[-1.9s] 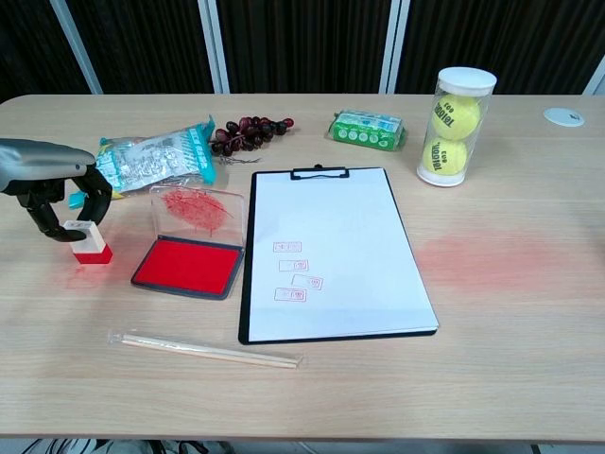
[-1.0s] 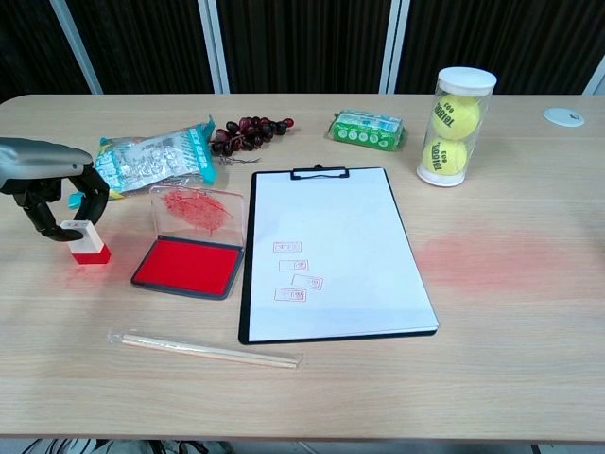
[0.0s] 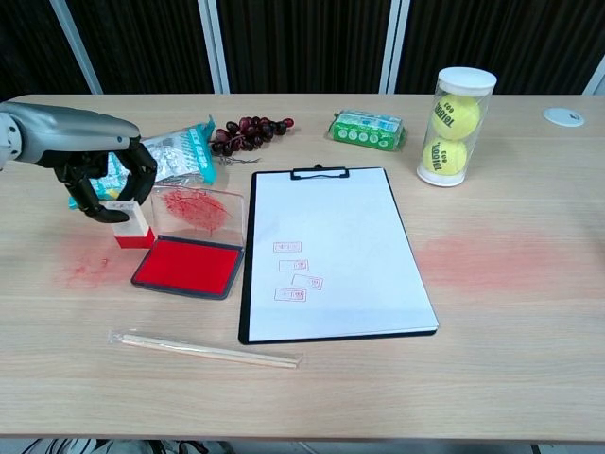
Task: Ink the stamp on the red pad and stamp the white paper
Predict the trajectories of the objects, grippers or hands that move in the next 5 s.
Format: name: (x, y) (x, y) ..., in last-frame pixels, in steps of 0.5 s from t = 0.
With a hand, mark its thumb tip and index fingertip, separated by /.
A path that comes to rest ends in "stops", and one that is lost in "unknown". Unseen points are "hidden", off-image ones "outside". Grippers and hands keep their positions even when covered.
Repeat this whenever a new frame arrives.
white and red stamp: (130, 224) (171, 239) (181, 248) (182, 250) (183, 250) (184, 248) (199, 238) (253, 232) (288, 218) (309, 213) (321, 226)
left robot hand: (126, 218)/(123, 202) (171, 232)/(166, 216) (181, 241)/(176, 226) (185, 246)/(179, 230) (185, 247)/(179, 229) (187, 247)/(180, 228) (201, 235)/(193, 217) (255, 227)/(246, 207) (292, 212)/(283, 193) (313, 207)/(305, 189) (327, 221)/(319, 203)

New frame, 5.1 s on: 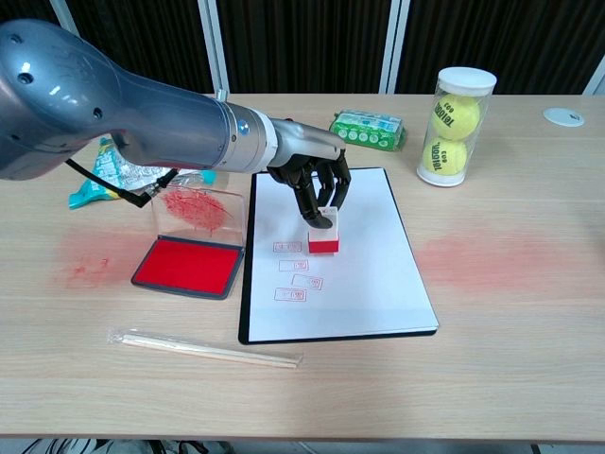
white and red stamp: (323, 230) (324, 237) (324, 239) (325, 240) (325, 241) (324, 241) (326, 216) (270, 195) (174, 193) (116, 217) (103, 230)
left robot hand: (330, 224)/(321, 206) (331, 232)/(323, 214) (332, 235)/(324, 217) (332, 237)/(325, 219) (333, 239)/(325, 219) (332, 240)/(323, 220) (334, 212)/(324, 191) (275, 191)/(265, 169) (174, 189)/(167, 169) (114, 211)/(109, 193) (103, 225)/(97, 208)

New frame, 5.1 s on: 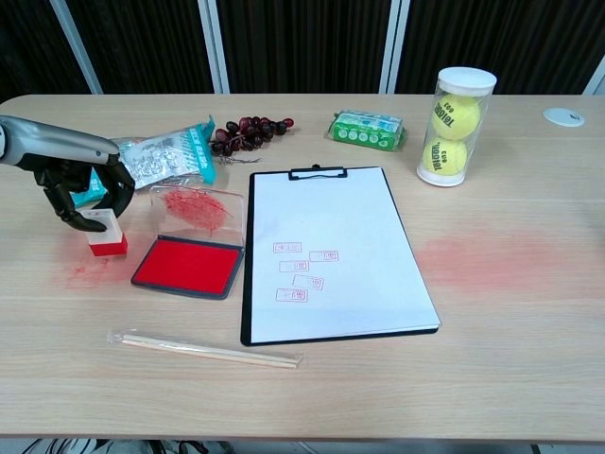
white and red stamp: (103, 233) (104, 236) (102, 240) stops
left robot hand: (103, 228)/(97, 210) (104, 232)/(98, 214) (100, 235)/(96, 217) (97, 237)/(94, 219) (95, 237)/(94, 220) (93, 238)/(94, 220) (93, 237)/(94, 219) (94, 235)/(95, 219) (92, 234)/(93, 218) (89, 234)/(90, 219) (79, 199)/(88, 182)

